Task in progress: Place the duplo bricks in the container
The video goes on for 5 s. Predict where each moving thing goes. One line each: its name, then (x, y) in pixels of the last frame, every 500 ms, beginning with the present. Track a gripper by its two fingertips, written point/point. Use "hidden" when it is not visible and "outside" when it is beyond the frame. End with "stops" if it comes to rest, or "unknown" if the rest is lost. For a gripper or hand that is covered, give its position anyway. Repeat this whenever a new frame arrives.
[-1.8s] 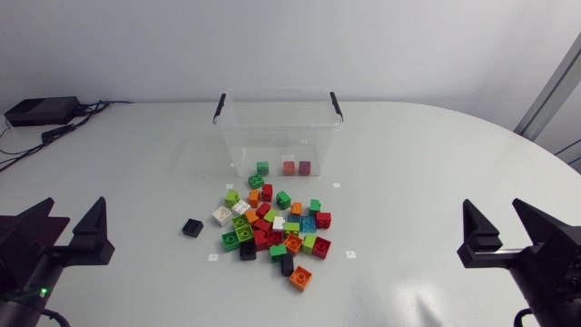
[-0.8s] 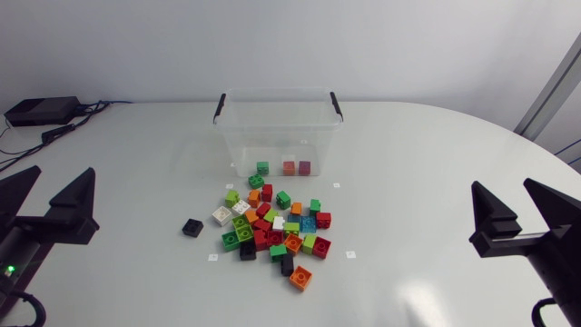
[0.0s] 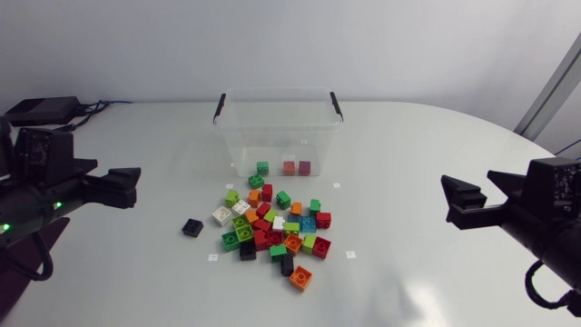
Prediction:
black duplo brick: (192, 228) (192, 228) (192, 228) (192, 228) (193, 223) (193, 199) (193, 173) (206, 138) (220, 109) (234, 99) (248, 122)
red duplo brick: (323, 220) (323, 220) (323, 220) (323, 220) (323, 220) (323, 220) (323, 220) (323, 220) (323, 220) (326, 213) (329, 177)
robot's left gripper: (101, 167)/(145, 176) (138, 196)/(173, 207) (170, 215)/(201, 227) (183, 224)/(205, 232) (187, 228)/(200, 232) (184, 222)/(195, 227) (187, 184)/(198, 189) (201, 143)/(213, 147) (215, 114)/(227, 118) (233, 106)/(244, 108) (232, 96)/(258, 99)
robot's right gripper: (436, 182)/(484, 178) (421, 187)/(466, 181) (402, 202)/(441, 195) (391, 213)/(427, 201) (377, 220)/(410, 205) (346, 234)/(367, 207) (333, 244)/(342, 213) (324, 238)/(329, 211) (322, 235)/(324, 224) (327, 227)/(328, 219) (331, 202)/(333, 194)

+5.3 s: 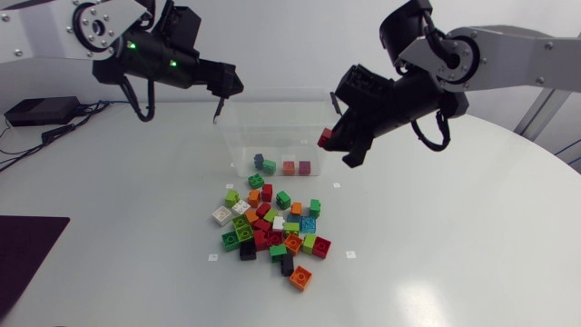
red duplo brick: (326, 139) (314, 105) (308, 109) (305, 152) (302, 144) stops
white duplo brick: (221, 215) (221, 215) (221, 215) (222, 215) (223, 215) (218, 206) (216, 178) (226, 143) (235, 107) (241, 119) (246, 142)
red duplo brick: (321, 247) (321, 247) (321, 247) (321, 247) (321, 247) (321, 247) (322, 247) (323, 247) (325, 246) (327, 202) (329, 146)
robot's left gripper: (214, 86)/(246, 94) (192, 175)/(215, 198) (196, 207)/(215, 229) (208, 205)/(226, 227) (216, 216)/(228, 230) (217, 218)/(224, 226) (209, 186)/(217, 195) (214, 146)/(223, 154) (228, 113)/(239, 118) (247, 108)/(257, 112) (225, 91)/(253, 100)
robot's right gripper: (323, 153)/(327, 146) (308, 116)/(314, 110) (305, 107)/(311, 103) (296, 107)/(319, 93) (315, 138)/(342, 117) (330, 222)/(351, 191) (323, 267)/(338, 233) (317, 268)/(330, 239) (317, 253)/(321, 241) (331, 233)/(336, 221) (327, 159)/(335, 149)

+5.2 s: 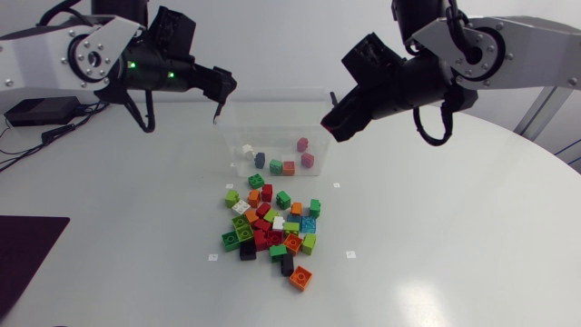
white duplo brick: (248, 152) (261, 148) stops
red duplo brick: (330, 124) (313, 104) (302, 97) (292, 130) (289, 153) stops
green duplo brick: (231, 241) (231, 241) (231, 241) (231, 241) (231, 243) (231, 242) (219, 220) (218, 168) (227, 125) (236, 129) (244, 143)
robot's left gripper: (205, 78)/(239, 91) (202, 151)/(228, 175) (209, 197)/(225, 228) (221, 230)/(231, 263) (230, 240)/(236, 262) (232, 247)/(235, 258) (218, 225)/(222, 237) (218, 174)/(225, 185) (227, 124)/(236, 132) (233, 112)/(243, 118) (241, 104)/(251, 108)
robot's right gripper: (322, 127)/(331, 118) (308, 104)/(318, 98) (298, 98)/(307, 92) (286, 99)/(310, 86) (300, 106)/(331, 87) (318, 213)/(345, 181) (307, 277)/(328, 241) (304, 299)/(323, 265) (296, 289)/(311, 262) (301, 287)/(309, 271) (325, 256)/(332, 244)

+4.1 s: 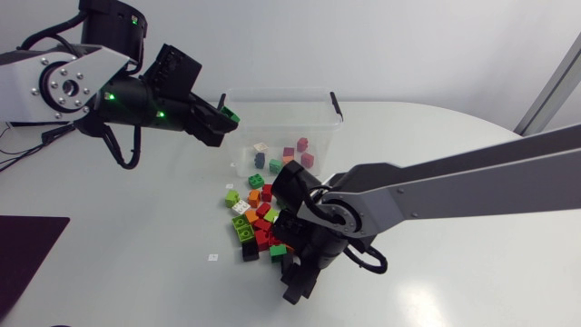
green duplo brick: (229, 117) (237, 131) (246, 146) (254, 160) stops
orange duplo brick: hidden hidden hidden (324, 170) (314, 160) (304, 151) (294, 142) (295, 161) (295, 168) stops
lime duplo brick: (232, 197) (232, 197) (232, 197) (232, 197) hidden hidden hidden hidden hidden hidden (221, 134)
robot's left gripper: (227, 122)/(237, 130) (236, 109)/(246, 115) (241, 101)/(252, 105) (216, 88)/(246, 97) (196, 154)/(226, 170) (213, 186)/(239, 203) (215, 189)/(241, 203) (222, 195)/(239, 204) (228, 198)/(235, 202) (218, 158)/(226, 162) (218, 142)/(226, 146)
robot's right gripper: (295, 288)/(309, 263) (303, 285)/(310, 272) (326, 248)/(334, 237) (323, 182)/(332, 173) (305, 128)/(314, 121) (302, 109)/(312, 104) (289, 106)/(311, 97) (299, 121)/(327, 108) (316, 184)/(336, 158) (316, 222)/(326, 195) (311, 218)/(319, 195)

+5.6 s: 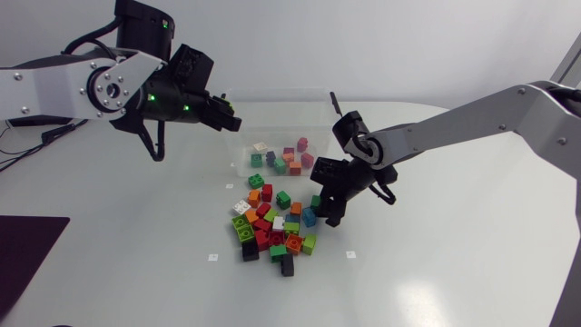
green duplo brick: (256, 160) (256, 160) (255, 159) (248, 153) (243, 150) stops
lime duplo brick: (227, 109) hidden hidden hidden (261, 163) stops
green duplo brick: (316, 203) (318, 203) (329, 188) (332, 139) (327, 106) (311, 97) (310, 136) (310, 156) stops
robot's left gripper: (226, 114)/(234, 118) (236, 108)/(244, 112) (239, 102)/(256, 107) (216, 95)/(248, 111) (218, 162)/(239, 187) (216, 189)/(233, 213) (228, 200)/(243, 225) (235, 198)/(253, 219) (235, 206)/(243, 213) (222, 192)/(230, 200) (217, 148)/(226, 156)
robot's right gripper: (316, 220)/(321, 203) (313, 218)/(316, 208) (332, 200)/(336, 190) (335, 157)/(340, 148) (324, 111)/(332, 104) (306, 106)/(314, 100) (298, 117)/(321, 101) (316, 148)/(340, 128) (313, 201)/(334, 174) (305, 227)/(327, 205) (302, 229)/(320, 212)

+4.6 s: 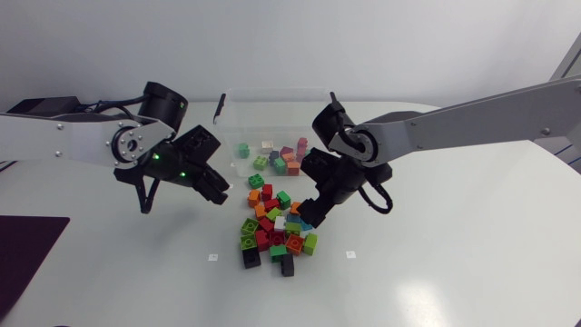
translucent blue duplo brick: (307, 220) hidden hidden hidden hidden (313, 102) (304, 96) (291, 128) (280, 161) stops
robot's left gripper: (220, 183)/(228, 191) (217, 144)/(227, 151) (224, 99)/(235, 104) (237, 93)/(247, 97) (222, 89)/(251, 100) (205, 129)/(231, 145) (220, 165)/(241, 179) (234, 181)/(254, 198) (243, 181)/(261, 198) (256, 183)/(268, 195) (255, 194)/(261, 201)
robot's right gripper: (304, 226)/(325, 205) (302, 230)/(317, 216) (312, 221)/(319, 216) (323, 189)/(330, 184) (315, 140)/(323, 136) (309, 103)/(316, 99) (302, 104)/(309, 100) (291, 107)/(313, 98) (306, 113)/(334, 101) (314, 130)/(341, 117) (302, 169)/(328, 150)

